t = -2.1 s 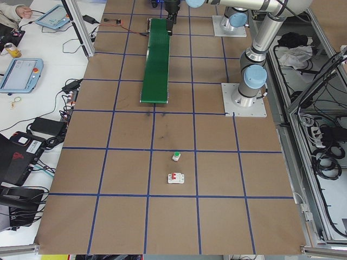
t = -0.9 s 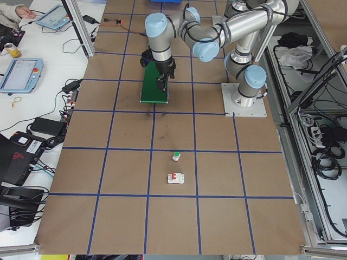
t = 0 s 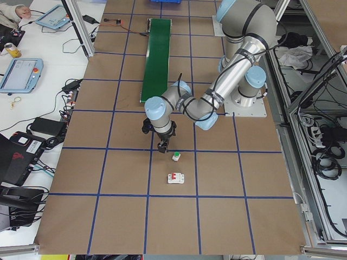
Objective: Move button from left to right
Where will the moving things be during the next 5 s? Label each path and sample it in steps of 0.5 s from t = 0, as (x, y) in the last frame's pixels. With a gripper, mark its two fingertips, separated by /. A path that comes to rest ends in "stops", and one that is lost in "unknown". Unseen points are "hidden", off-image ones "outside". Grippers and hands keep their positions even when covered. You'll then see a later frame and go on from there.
white push button with green cap: (176, 157) (176, 157) (176, 157) (176, 157) (176, 157) (176, 157) (172, 131) (167, 100) (163, 96) (159, 92) (156, 90)
robot's left gripper: (167, 151)/(174, 136) (170, 159)/(176, 144) (174, 164)/(181, 149) (175, 165)/(181, 150) (180, 160)/(181, 159) (180, 159)/(180, 159) (177, 143)/(177, 143) (172, 98)/(172, 98) (167, 77)/(167, 77) (162, 86)/(162, 86) (161, 92)/(161, 92)

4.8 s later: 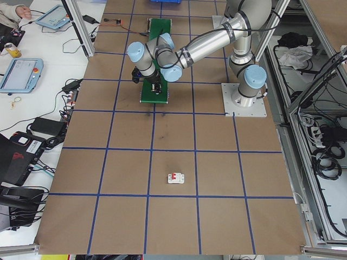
white push button with green cap: (156, 90) (156, 90) (156, 88) (157, 81) (157, 73) (158, 67) (158, 61) (159, 55) (159, 50) (160, 45) hidden
robot's left gripper: (162, 91)/(162, 91) (159, 99)/(160, 87) (160, 91)/(162, 79) (165, 68)/(167, 56) (166, 61)/(168, 50) (163, 57)/(166, 46) (161, 52)/(165, 42) stops
robot's right gripper: outside outside outside outside outside (166, 1)/outside (164, 12)/(166, 5) (162, 17)/(166, 11) (160, 21)/(164, 16) (158, 21)/(163, 16) (157, 27)/(161, 21)

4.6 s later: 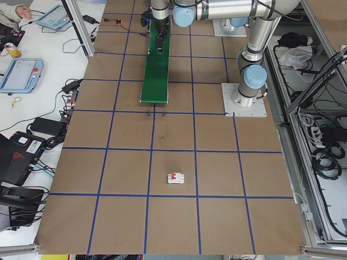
robot's right gripper: (157, 22)/(162, 17) (156, 27)/(161, 22) (156, 29)/(161, 23) (157, 33)/(161, 27) (162, 30)/(162, 30) (162, 20)/(162, 20) outside outside outside outside outside

